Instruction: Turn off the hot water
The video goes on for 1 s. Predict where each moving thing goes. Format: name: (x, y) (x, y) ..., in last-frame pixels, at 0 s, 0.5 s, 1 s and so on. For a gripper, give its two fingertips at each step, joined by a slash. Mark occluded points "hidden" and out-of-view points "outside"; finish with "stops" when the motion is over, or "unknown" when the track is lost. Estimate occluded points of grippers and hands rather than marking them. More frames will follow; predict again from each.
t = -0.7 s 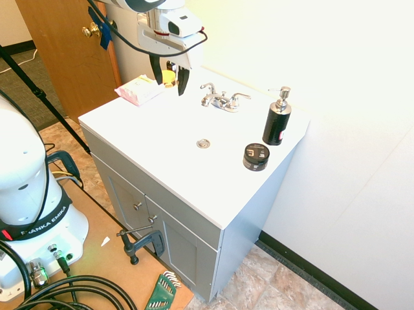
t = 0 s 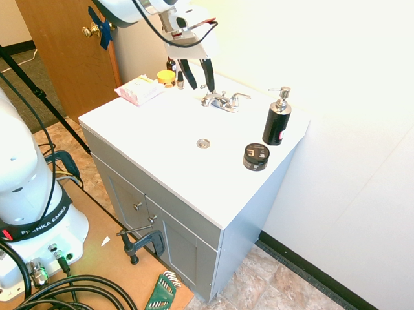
gripper: (207, 89)/(190, 85) (216, 83)/(202, 84) (218, 84)/(205, 86)

